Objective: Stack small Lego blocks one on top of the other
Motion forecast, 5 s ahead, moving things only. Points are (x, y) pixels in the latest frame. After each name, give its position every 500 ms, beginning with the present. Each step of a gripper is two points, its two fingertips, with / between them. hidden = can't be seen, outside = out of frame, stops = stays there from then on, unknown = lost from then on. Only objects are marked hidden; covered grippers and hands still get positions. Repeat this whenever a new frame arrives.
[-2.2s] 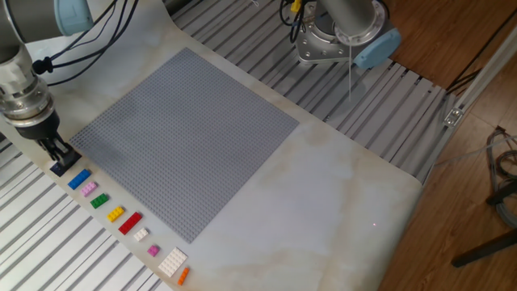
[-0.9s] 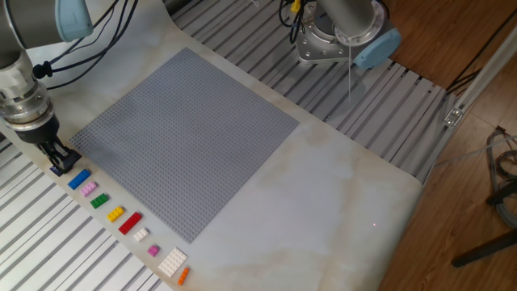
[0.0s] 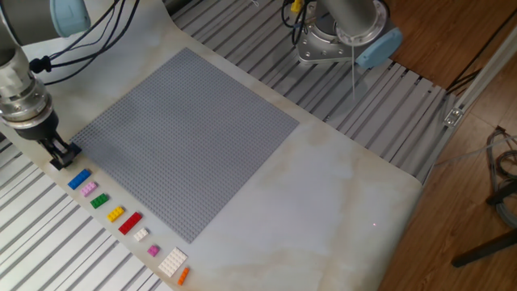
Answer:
black Lego plate: (65, 156) (73, 155) (91, 154) (106, 159) (118, 162) (124, 163) stops
gripper: (66, 165)/(58, 158) (74, 163)/(67, 156) (91, 161)/(84, 154) (107, 167)/(100, 160) (118, 170)/(111, 163) (125, 171)/(118, 165) stops

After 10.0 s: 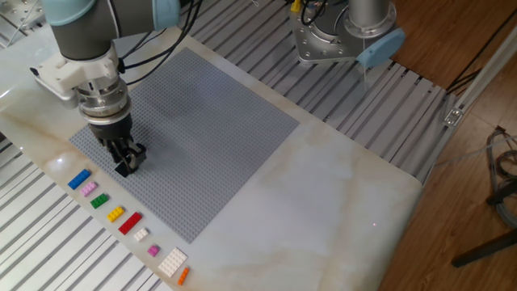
gripper: (134, 171)/(120, 161) (133, 171)/(120, 161) (133, 171)/(121, 160) (122, 162)/(122, 161) (122, 157)/(122, 157) (127, 154)/(127, 154) (129, 152)/(129, 152) (131, 153)/(131, 152) (136, 162)/(136, 162) (139, 166)/(139, 166) (141, 166)/(141, 166)

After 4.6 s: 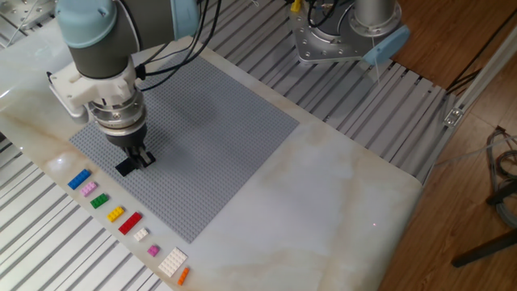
gripper: (139, 166)/(139, 166) (141, 166)/(141, 166) (142, 164)/(142, 164) (142, 163)/(141, 162) (136, 162)/(136, 161) (136, 161)/(135, 160) (131, 160)/(131, 160) (128, 164)/(128, 163) (133, 159)/(133, 158) (133, 161)/(133, 161) (130, 159)/(130, 159)

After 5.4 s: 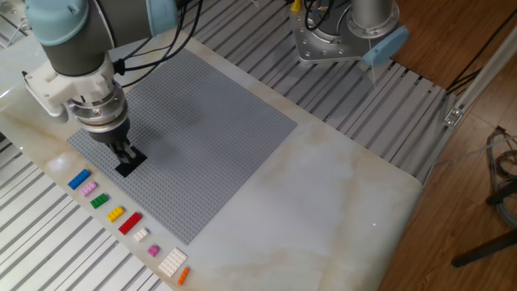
gripper: (125, 161)/(125, 161) (122, 168)/(122, 167) (120, 172)/(120, 172) (119, 160)/(119, 160) (105, 164)/(101, 160) (88, 174)/(78, 165) (76, 180)/(68, 172) (73, 187)/(65, 179) (77, 190)/(68, 182) (79, 188)/(70, 180) (79, 187)/(71, 179)

